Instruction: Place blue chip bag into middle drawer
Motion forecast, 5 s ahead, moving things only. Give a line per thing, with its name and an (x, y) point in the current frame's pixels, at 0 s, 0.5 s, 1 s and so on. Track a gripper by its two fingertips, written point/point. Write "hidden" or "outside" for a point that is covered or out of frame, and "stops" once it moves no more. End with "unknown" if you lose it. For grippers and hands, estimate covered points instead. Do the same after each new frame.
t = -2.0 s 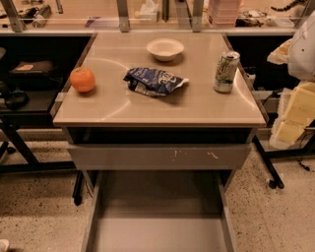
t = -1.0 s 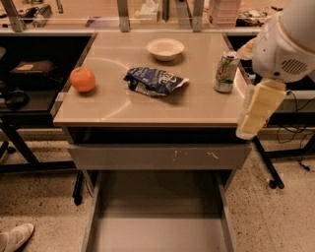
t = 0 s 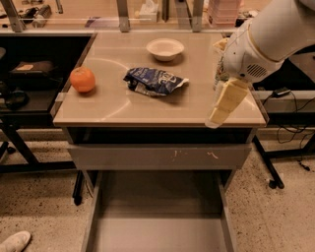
robot gripper: (210, 125)/(214, 45) (187, 123)/(197, 52) (174, 115)/(188, 53) (164, 108)/(180, 54) (158, 106)/(174, 57) (152, 104)/(168, 60) (148, 99)/(162, 64) (149, 92)/(156, 74) (151, 86)/(157, 74) (151, 84)/(157, 74) (154, 85)/(159, 75)

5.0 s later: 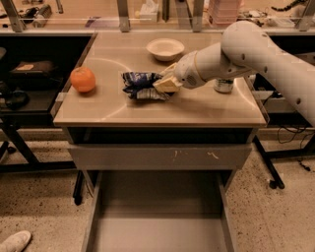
blue chip bag: (151, 86) (167, 86) (178, 90) (186, 96) (195, 102) (198, 134) (199, 176) (195, 183) (191, 202) (188, 218) (186, 216)
robot gripper: (154, 85)/(159, 75) (172, 84)/(178, 73) (184, 88)/(191, 77) (194, 94)/(201, 82) (203, 100)/(211, 88) (204, 132)/(211, 120) (206, 175)/(211, 165) (201, 181)/(206, 171) (196, 200)/(201, 191) (193, 217)/(198, 209) (190, 215)/(195, 207)

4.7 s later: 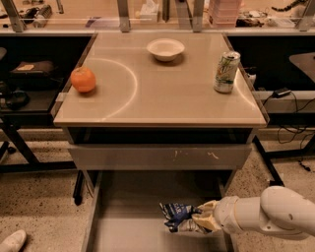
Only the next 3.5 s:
blue chip bag: (188, 218) (185, 215) (181, 214) (178, 214) stops
robot gripper: (192, 217)/(197, 209) (189, 214)/(194, 206) (186, 214)/(190, 206) (182, 215)/(186, 207) (179, 216)/(183, 208) (177, 223)/(186, 203) (176, 231)/(189, 198) (175, 236)/(191, 195)

